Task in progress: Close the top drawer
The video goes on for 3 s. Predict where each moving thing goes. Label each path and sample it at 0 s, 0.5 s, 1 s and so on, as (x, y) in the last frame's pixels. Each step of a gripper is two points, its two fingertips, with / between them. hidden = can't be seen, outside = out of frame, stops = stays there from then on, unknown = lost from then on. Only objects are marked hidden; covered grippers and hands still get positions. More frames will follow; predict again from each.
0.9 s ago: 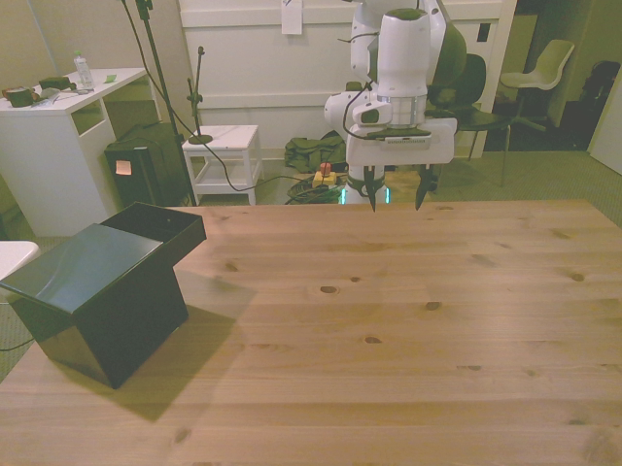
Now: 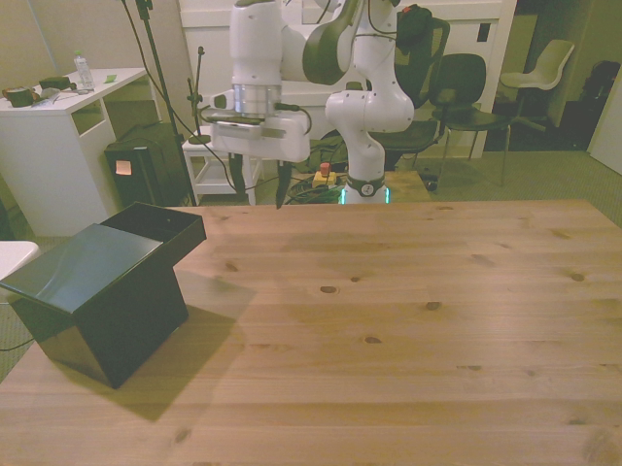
black top drawer: (130, 247) (130, 247) (130, 247) (130, 247) (127, 249) (110, 260) (95, 270)
gripper: (252, 198)/(287, 204) (203, 211)/(238, 221) (204, 216)/(241, 225) (212, 220)/(230, 225) (196, 221)/(198, 222) (176, 229)/(176, 229) (152, 236)/(152, 236)

